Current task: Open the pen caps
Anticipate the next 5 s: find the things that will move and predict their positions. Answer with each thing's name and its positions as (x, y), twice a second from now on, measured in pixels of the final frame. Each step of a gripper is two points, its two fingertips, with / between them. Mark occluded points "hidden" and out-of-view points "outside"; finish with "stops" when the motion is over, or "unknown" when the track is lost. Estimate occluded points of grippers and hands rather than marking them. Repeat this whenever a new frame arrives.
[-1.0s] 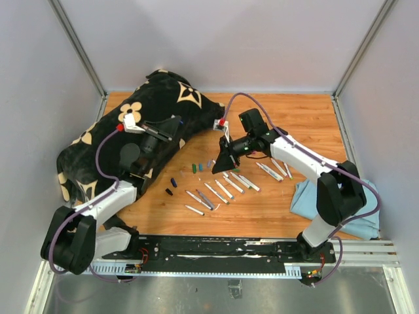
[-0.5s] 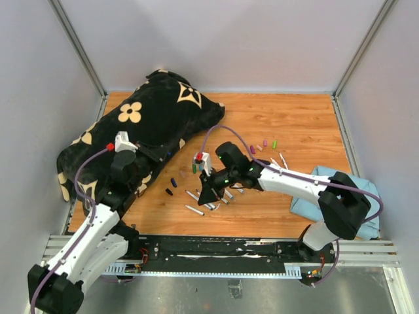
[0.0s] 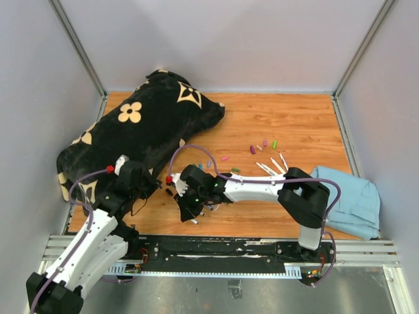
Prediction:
dark blue pen cap: (160, 186) (161, 202) (163, 200) hidden hidden (164, 198) stops
robot's left gripper: (157, 183)/(159, 181) (159, 200)/(161, 198) (161, 198)/(163, 196) (161, 199)/(164, 195) (159, 200)/(166, 194) (158, 202)/(167, 194) (163, 183)/(177, 175) (180, 158)/(191, 161) (169, 114)/(185, 124) (152, 105)/(174, 117) (144, 108)/(167, 119)
robot's right gripper: (182, 220)/(183, 219) (183, 219)/(184, 218) (183, 216)/(185, 213) (183, 214)/(186, 211) (185, 215)/(187, 211) (185, 210)/(188, 206) (195, 190)/(198, 181) (244, 155)/(254, 136) (290, 120)/(314, 104) (294, 107)/(320, 93) (299, 112)/(327, 98)

